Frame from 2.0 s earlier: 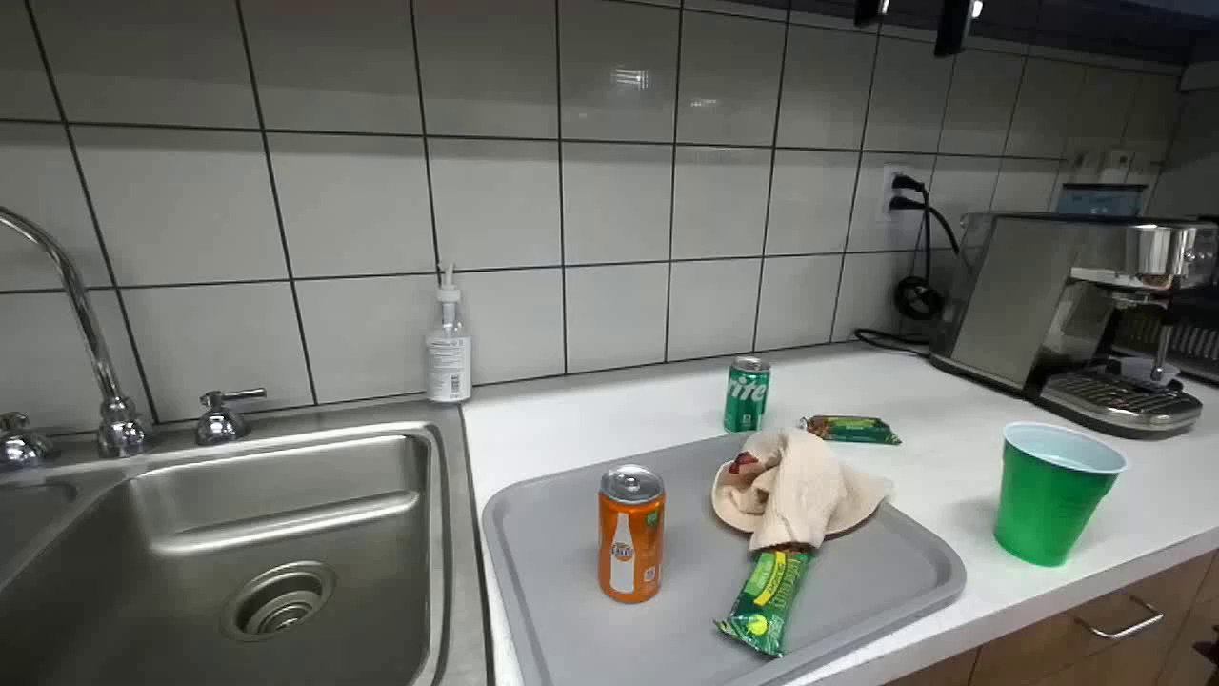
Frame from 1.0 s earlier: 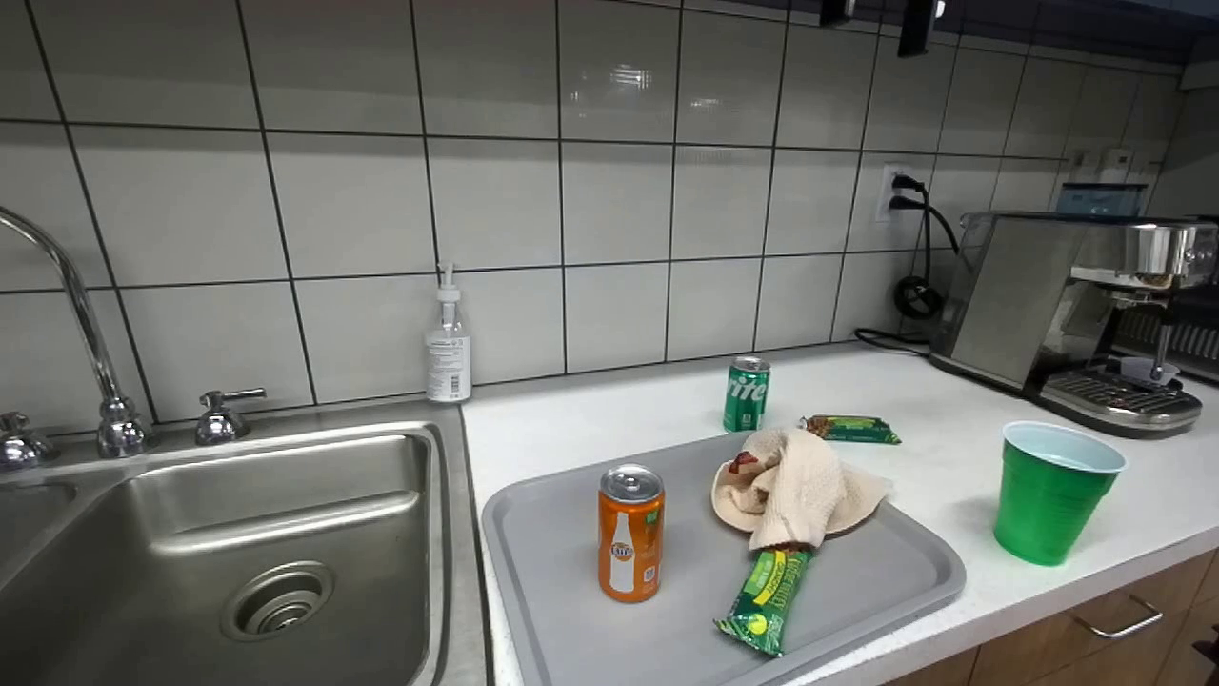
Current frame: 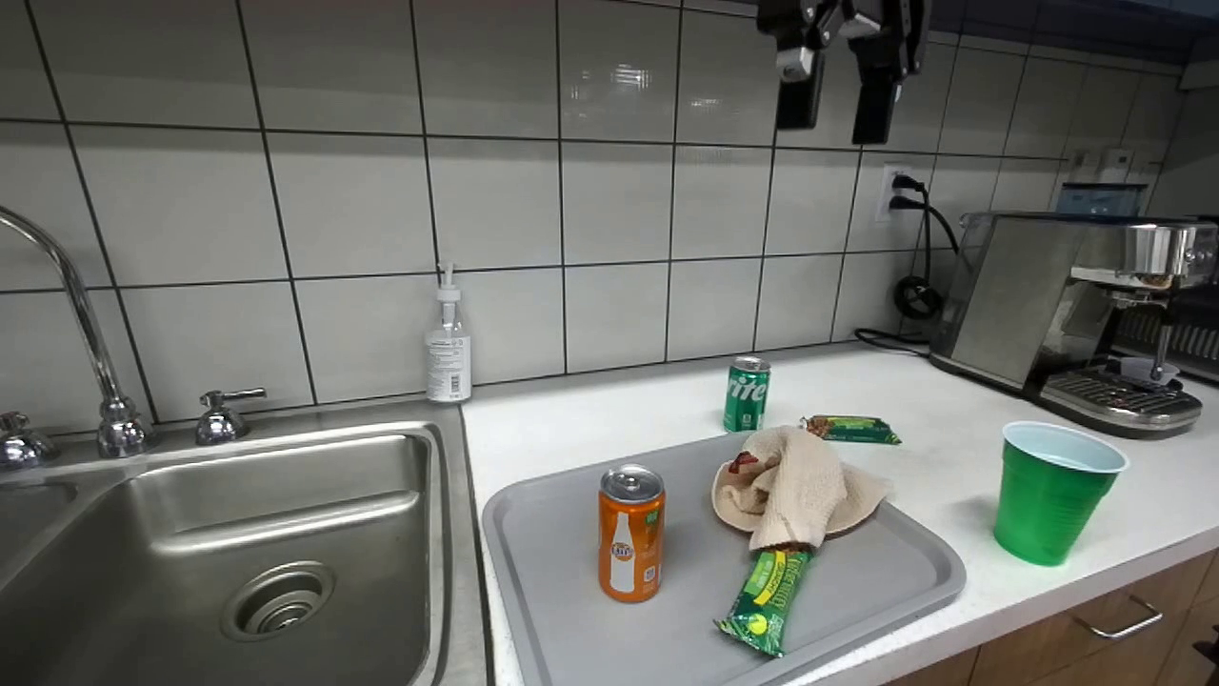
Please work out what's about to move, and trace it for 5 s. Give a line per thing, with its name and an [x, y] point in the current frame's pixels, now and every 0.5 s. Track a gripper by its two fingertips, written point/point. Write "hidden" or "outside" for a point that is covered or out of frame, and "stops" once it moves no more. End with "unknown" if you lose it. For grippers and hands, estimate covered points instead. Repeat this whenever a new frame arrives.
gripper: [863, 142]/[802, 130] [821, 207]/[760, 208] [769, 254]/[704, 261] [760, 257]/[693, 263] [740, 288]/[672, 301] [720, 347]/[656, 372] [695, 373]/[633, 405] [676, 398]/[612, 433] [675, 416]/[613, 458] [687, 438]/[626, 485] [697, 462]/[637, 514]

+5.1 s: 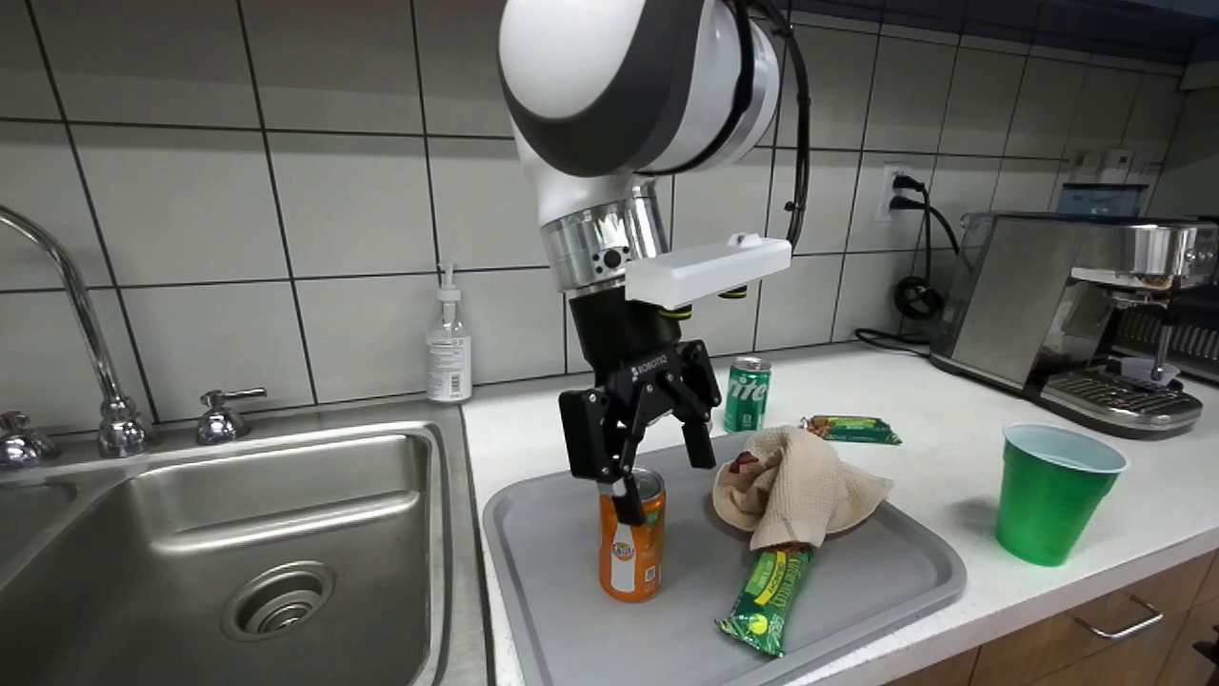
orange soda can: [630, 534] [630, 534] [630, 534] [630, 534] [630, 534] [628, 535] [625, 534] [615, 517] [605, 488] [595, 459] [587, 442]
gripper: [698, 467]/[638, 519] [690, 468]/[627, 519] [673, 476]/[609, 524] [664, 484]/[599, 530] [660, 487]/[596, 533] [653, 500]/[611, 531] [653, 499]/[610, 530] [642, 483]/[599, 512] [631, 455]/[588, 479] [621, 429]/[578, 449] [612, 417]/[570, 434]

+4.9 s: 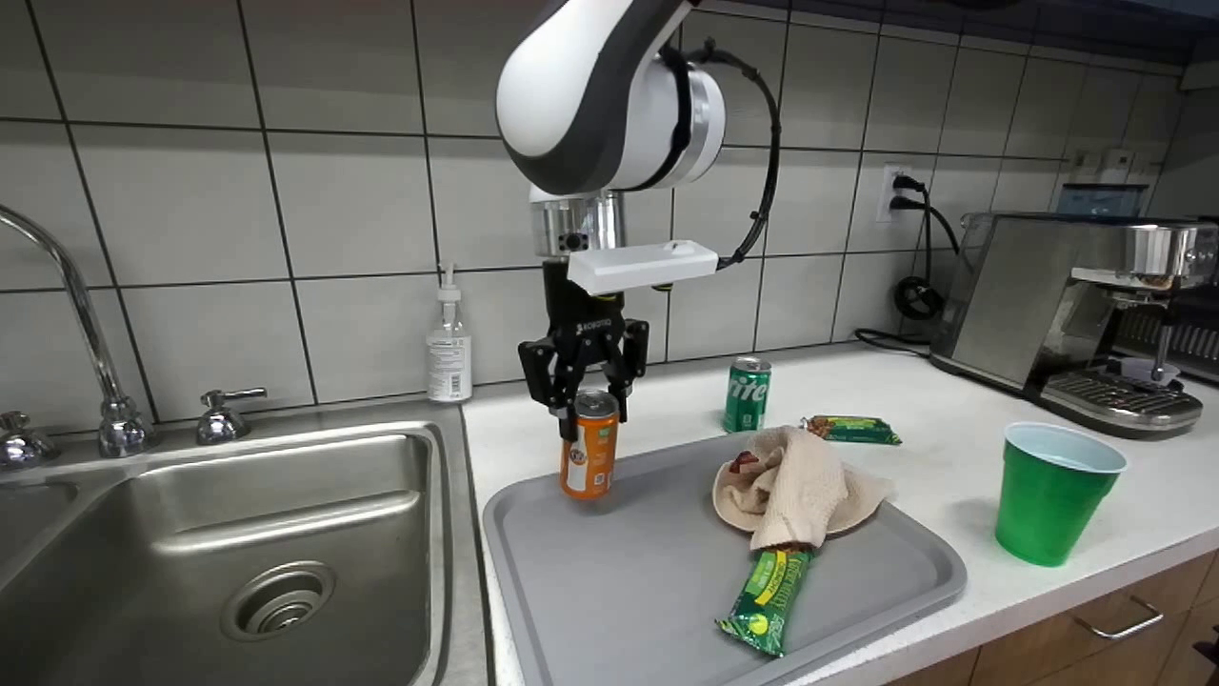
orange soda can: [589, 446] [584, 431] [580, 416] [577, 408] [578, 415] stops
gripper: [615, 420]/[573, 438] [605, 404]/[564, 420] [601, 392]/[561, 405] [600, 387]/[562, 399] [602, 397]/[565, 408] [604, 394]/[557, 408] [604, 380]/[547, 395] [611, 370]/[553, 382] [641, 367]/[582, 378] [688, 379]/[628, 391] [735, 393]/[675, 407]

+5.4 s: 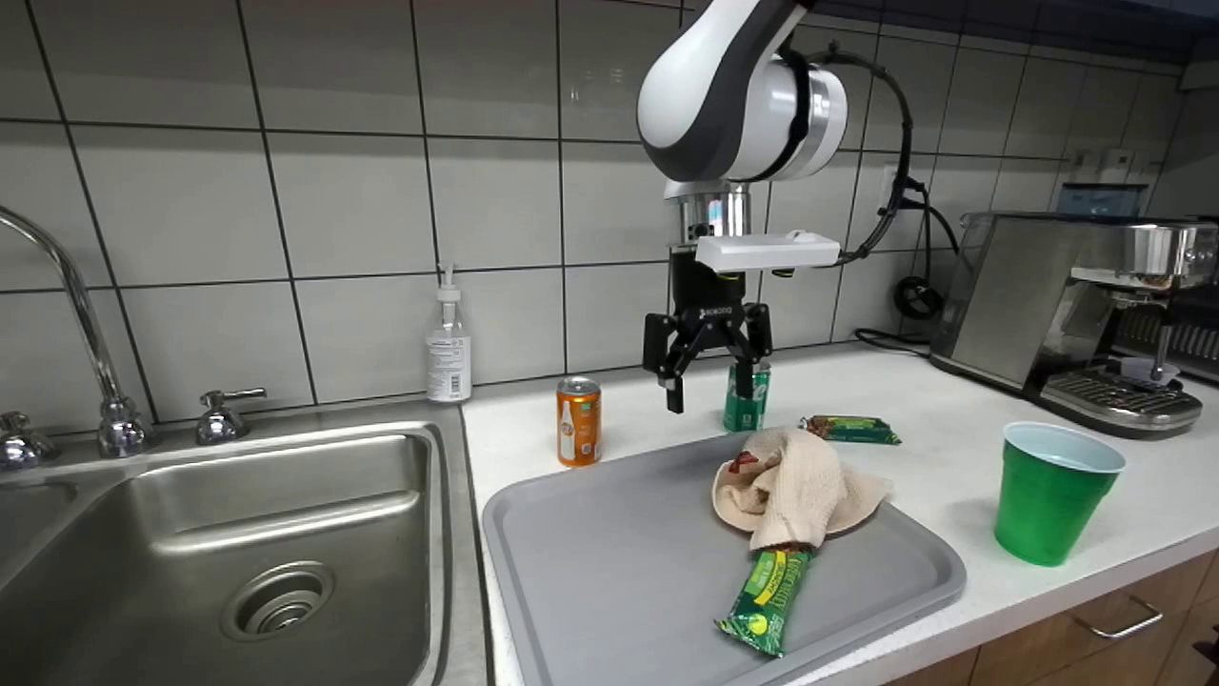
gripper: [741, 397]/[680, 412] [743, 398]/[683, 413] [776, 402]/[715, 415] [808, 425]/[744, 439] [820, 434]/[754, 447] [831, 451]/[764, 465] [825, 467]/[757, 481] [824, 482]/[756, 496] [812, 491]/[769, 499] [794, 495]/[783, 497] [790, 491]/[782, 492]

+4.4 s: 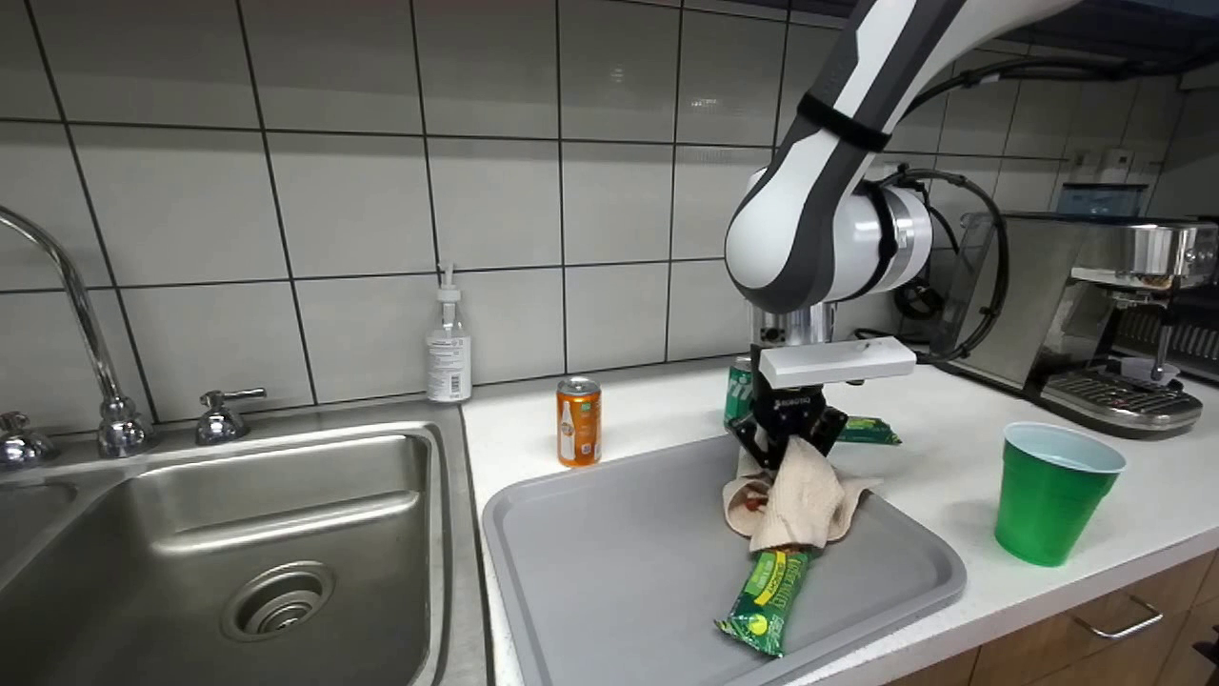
crumpled beige napkin: [796, 495] [791, 490] [777, 474] [750, 441] [724, 411] [704, 394] [690, 392] [678, 395] [670, 401] [663, 407] [660, 412]
gripper: [795, 495]/[783, 497] [792, 493]/[783, 494] [779, 476]/[771, 477] [754, 438]/[745, 439] [730, 410]/[722, 410] [712, 393]/[704, 393] [696, 392]/[689, 392] [680, 395]/[673, 395] [668, 400]/[660, 401] [664, 406]/[657, 407] [675, 407]/[649, 408]

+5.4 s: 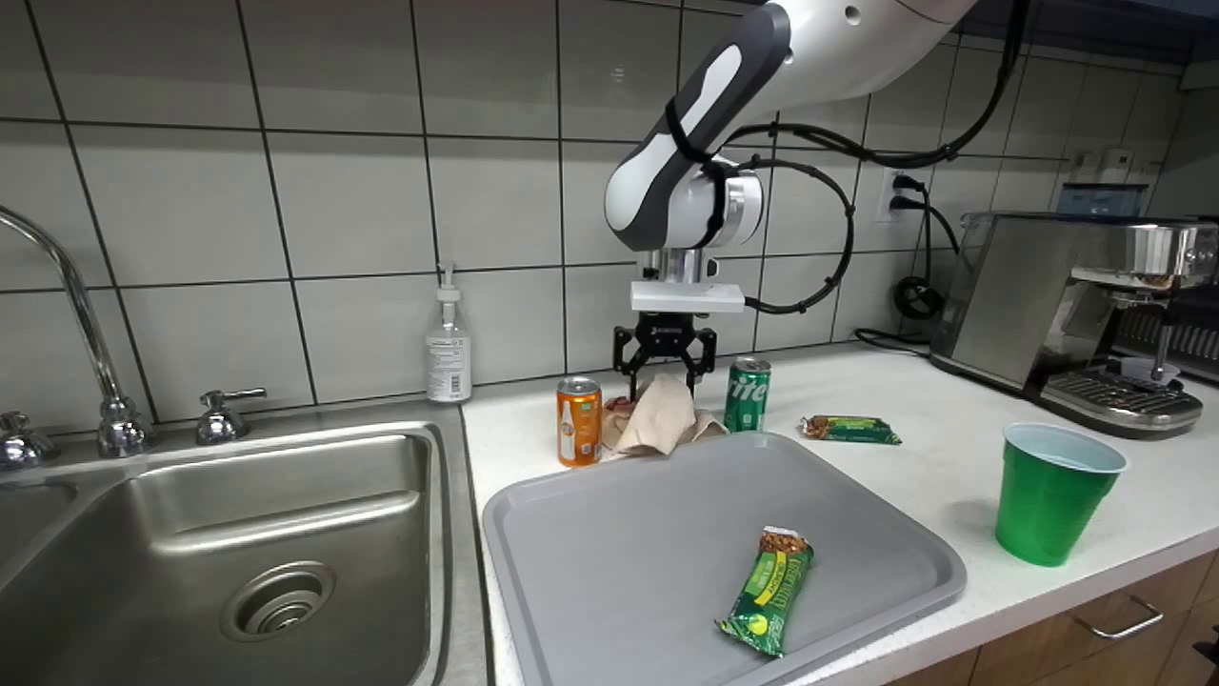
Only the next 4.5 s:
gripper: [686, 399]/[635, 401] [688, 380]/[630, 380] [705, 359]/[646, 360] [736, 356]/[676, 357] [764, 360]/[701, 362] [784, 369]/[722, 370] [779, 372]/[718, 372] [774, 380]/[714, 379] [764, 384]/[721, 384] [762, 385]/[722, 385]

